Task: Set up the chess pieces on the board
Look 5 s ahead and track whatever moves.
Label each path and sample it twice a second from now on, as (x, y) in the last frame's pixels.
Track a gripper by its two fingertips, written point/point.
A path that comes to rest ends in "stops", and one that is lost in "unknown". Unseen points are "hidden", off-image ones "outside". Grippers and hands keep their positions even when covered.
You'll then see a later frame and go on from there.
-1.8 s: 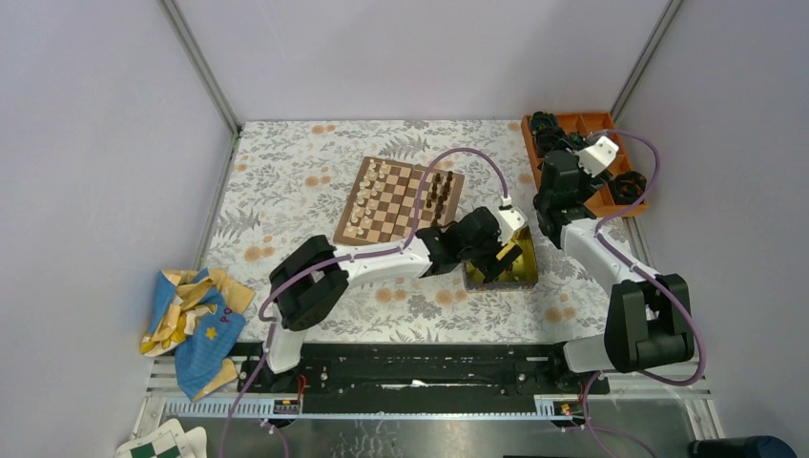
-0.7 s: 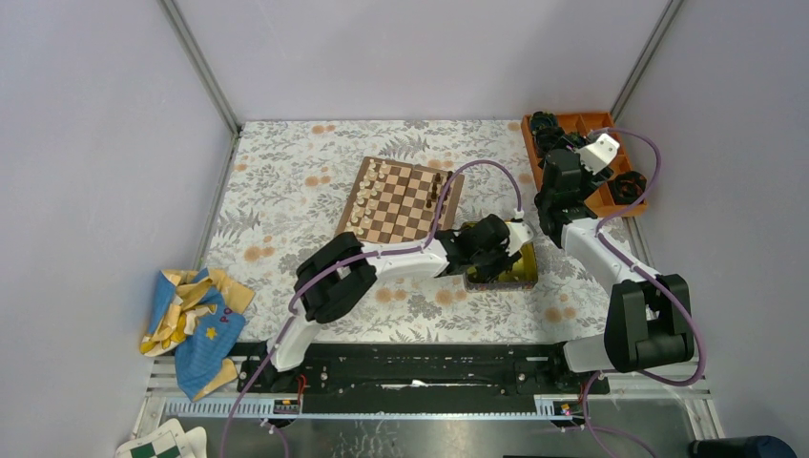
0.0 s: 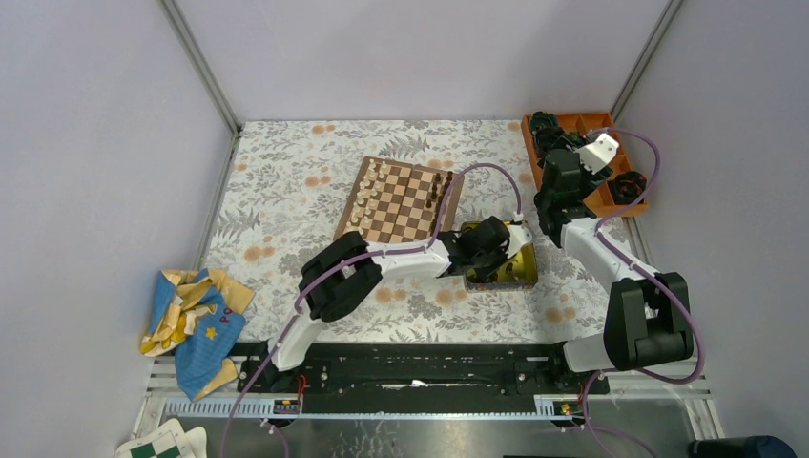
left gripper: (497, 249)/(508, 259) (497, 250)/(507, 259) (498, 250)/(506, 258) (498, 251)/(506, 258) (498, 247)/(506, 254) (497, 237)/(504, 245) (451, 202)/(459, 207) (418, 195)/(427, 198) (414, 202)/(423, 205) (418, 208)/(427, 211) (422, 212)/(430, 214)
right gripper: (541, 147)/(574, 138) (540, 148)/(573, 137) (539, 150)/(573, 137) (538, 151)/(573, 137) (537, 153)/(571, 137) (537, 153)/(571, 137) (536, 155)/(571, 137) (534, 158)/(569, 137) (532, 161)/(569, 137) stops

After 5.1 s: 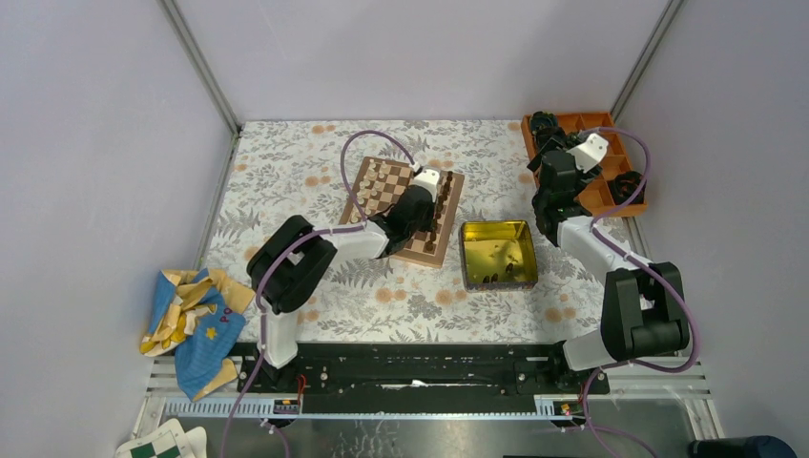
left gripper: (422, 213)/(431, 215) (422, 213)/(431, 215) (421, 213)/(430, 215) (421, 213)/(430, 215) (421, 213)/(430, 215) (421, 213)/(430, 215) (421, 213)/(430, 215) (421, 213)/(430, 215) (420, 212)/(431, 215) (409, 201)/(432, 205) (386, 174)/(426, 178)

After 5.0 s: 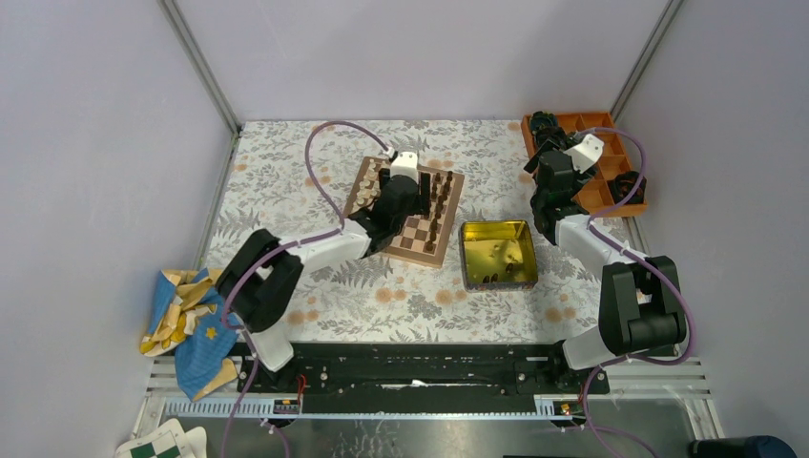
left gripper: (384, 172)/(426, 176) (456, 192)/(498, 231) (484, 217)/(514, 259) (493, 229)/(520, 262) (500, 237)/(523, 262) (503, 239)/(521, 254) (509, 238)/(521, 249) (512, 245)/(523, 254) (510, 251)/(521, 260) (508, 255)/(516, 264) (508, 256)/(514, 264)
right gripper: (526, 167)/(564, 137) (543, 149)/(575, 134) (574, 148)/(607, 136) (575, 150)/(608, 138) (575, 152)/(608, 139) (574, 154)/(607, 140) (574, 155)/(606, 141) stops

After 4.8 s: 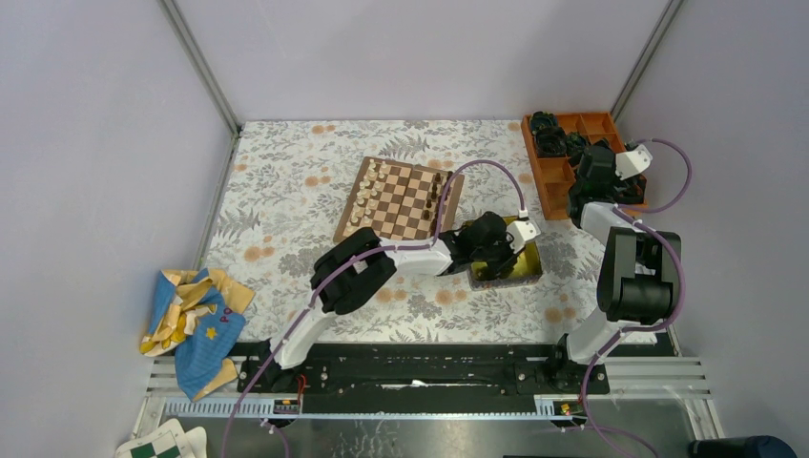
left gripper: (508, 257)/(514, 264) (507, 256)/(513, 263) (507, 253)/(513, 260) (507, 243)/(513, 250) (480, 235)/(486, 242) (445, 227)/(452, 233) (415, 216)/(423, 219) (411, 219)/(420, 223) (414, 222)/(423, 225) stops

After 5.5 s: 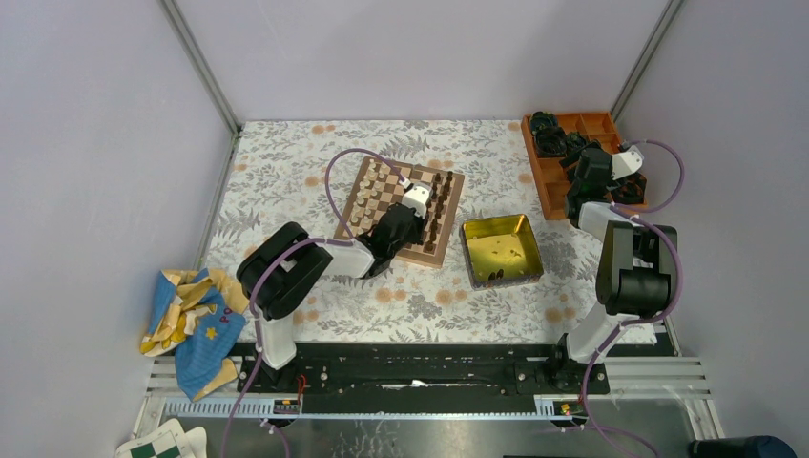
left gripper: (417, 225)/(426, 228) (417, 225)/(426, 228) (415, 224)/(427, 228) (391, 190)/(427, 200) (378, 181)/(417, 189) (378, 191)/(420, 197) (369, 191)/(412, 194) (369, 192)/(411, 195) (367, 192)/(411, 193) (361, 194)/(407, 195) (359, 191)/(407, 191)
right gripper: (562, 164)/(597, 143) (562, 164)/(597, 143) (562, 164)/(597, 143) (550, 162)/(583, 140) (519, 167)/(551, 143) (521, 221)/(544, 207) (520, 235)/(540, 231) (523, 242)/(537, 241) (527, 251)/(536, 251) (528, 256)/(535, 257) (529, 257)/(536, 258)

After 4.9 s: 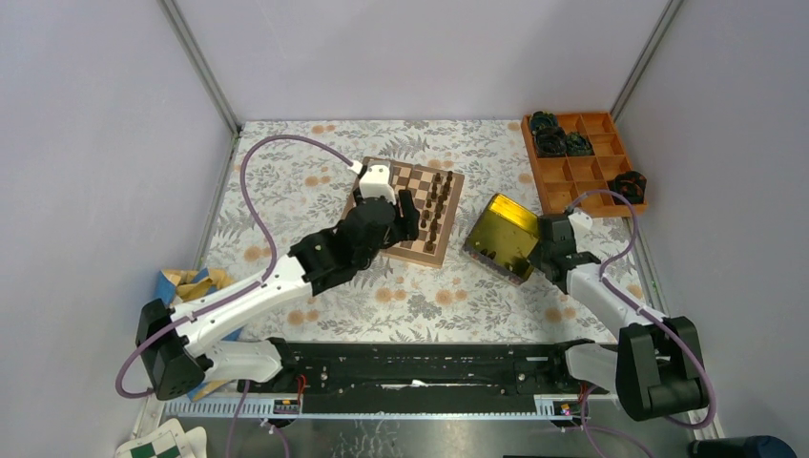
left gripper: (358, 191)/(406, 191) (370, 189)/(417, 192) (376, 185)/(425, 190) (373, 185)/(423, 192) (371, 190)/(419, 199) (372, 193)/(421, 204) (376, 191)/(428, 205) (414, 178)/(464, 199) (407, 181)/(455, 202) (400, 187)/(448, 206) (398, 189)/(446, 207)
right gripper: (530, 258)/(537, 259) (522, 250)/(530, 251) (521, 252)/(529, 252) (521, 260)/(529, 259) (515, 260)/(524, 258) (503, 252)/(515, 247) (497, 234)/(518, 222) (497, 213)/(522, 200) (491, 205)/(515, 206) (482, 198)/(509, 209) (477, 198)/(506, 212)

